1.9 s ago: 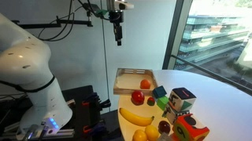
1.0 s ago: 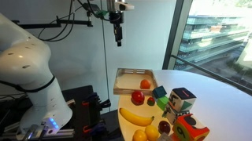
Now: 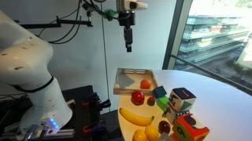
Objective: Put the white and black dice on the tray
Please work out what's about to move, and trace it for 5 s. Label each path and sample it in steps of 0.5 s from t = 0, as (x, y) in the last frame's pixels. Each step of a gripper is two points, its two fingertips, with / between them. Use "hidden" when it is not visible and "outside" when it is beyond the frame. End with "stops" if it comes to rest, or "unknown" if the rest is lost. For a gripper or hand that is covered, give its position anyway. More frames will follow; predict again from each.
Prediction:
gripper: (129, 52)/(128, 48) (138, 54)/(136, 49) (152, 59)/(149, 53) (157, 67)/(154, 60) (156, 67)/(153, 60) (159, 66)/(156, 59) (168, 67)/(164, 58) (176, 72)/(172, 62) (182, 81)/(177, 71) (183, 89)/(177, 78) (185, 93)/(178, 82)

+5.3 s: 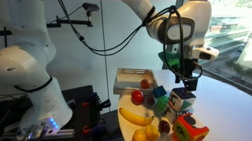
white and black dice: (182, 99) (182, 101) (183, 102) (181, 91) (179, 79) (174, 68) (163, 65) (154, 63) (148, 65) (147, 72) (134, 75)
gripper: (186, 95)/(177, 84) (185, 99)/(177, 87) (184, 103)/(177, 93) (184, 98)/(181, 93) (181, 77)/(180, 76) (172, 65)/(172, 64) (162, 60)/(161, 60) (153, 60)/(152, 60) (148, 62)/(147, 62) (148, 66)/(145, 64) (151, 66)/(145, 62)

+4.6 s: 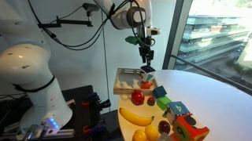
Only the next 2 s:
white and black dice: (147, 74) (131, 76) stops
orange fruit: (146, 85) (146, 86) (148, 87) (149, 87) (152, 87)
gripper: (149, 66)/(145, 63) (151, 66)/(145, 62) (152, 69)/(146, 64) (149, 68)/(143, 62) (142, 62)/(135, 56)

